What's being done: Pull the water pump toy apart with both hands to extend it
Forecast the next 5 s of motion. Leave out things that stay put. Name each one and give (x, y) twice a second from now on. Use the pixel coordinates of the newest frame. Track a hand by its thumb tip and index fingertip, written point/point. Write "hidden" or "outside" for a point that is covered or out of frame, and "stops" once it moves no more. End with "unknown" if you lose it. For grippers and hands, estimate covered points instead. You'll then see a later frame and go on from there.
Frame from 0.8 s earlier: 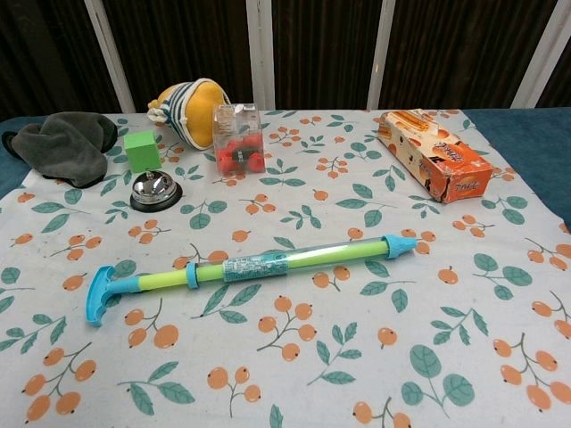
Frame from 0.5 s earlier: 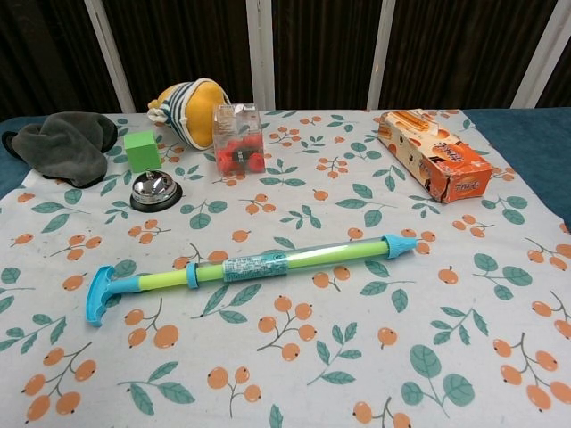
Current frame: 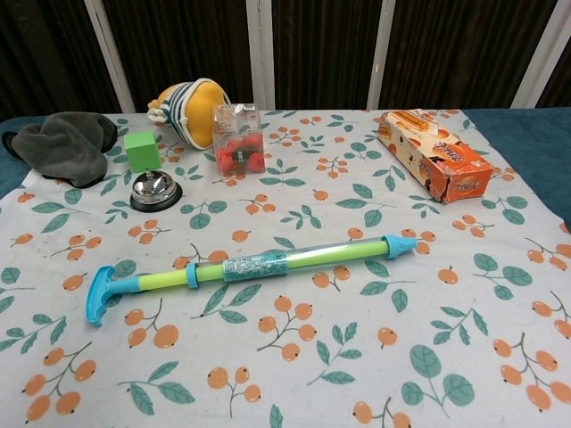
green and blue water pump toy: (252, 267) (252, 267) (252, 267) (252, 267) (252, 267) (252, 259) (273, 265) (275, 259) (275, 262) stops
left robot hand: outside outside (15, 260)/(29, 214) (125, 288)/(127, 259) (145, 295)/(142, 274) (149, 292)/(145, 276) (160, 281)/(158, 260) (160, 268)/(159, 250) (160, 270)/(160, 251) (157, 268)/(157, 250) (155, 267)/(154, 250)
right robot hand: outside outside outside outside outside outside outside (569, 218)/(553, 139) (478, 265)/(448, 199) (425, 278)/(403, 231) (410, 282)/(396, 250)

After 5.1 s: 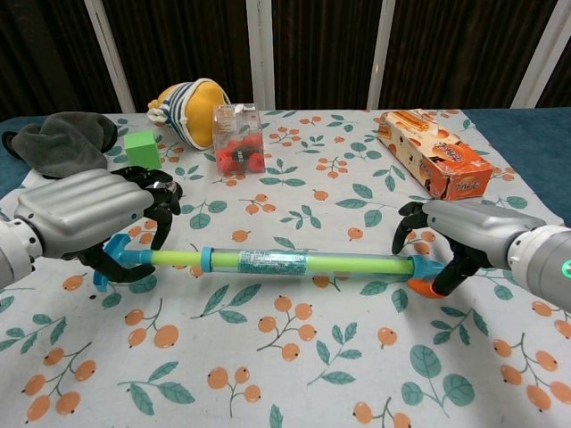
green and blue water pump toy: (270, 262) (270, 262) (271, 264) (276, 261) (294, 254) (312, 247) (328, 238) (340, 230) (347, 224) (348, 223) (375, 236)
left robot hand: (154, 267)/(153, 250) (153, 267)/(154, 250) (154, 266)/(155, 249) (155, 265)/(156, 247) (158, 265)/(158, 246) (154, 261)/(155, 241) (147, 255)/(148, 235) (138, 251)/(139, 231) (130, 248)/(131, 228) (122, 247)/(123, 227) (103, 272)/(158, 182)
right robot hand: (408, 283)/(395, 253) (414, 281)/(404, 257) (413, 281)/(407, 262) (418, 274)/(413, 257) (452, 262)/(446, 244) (495, 252)/(487, 235) (535, 242)/(526, 223) (562, 230)/(557, 211) (569, 223)/(569, 204) (569, 222)/(569, 203) outside

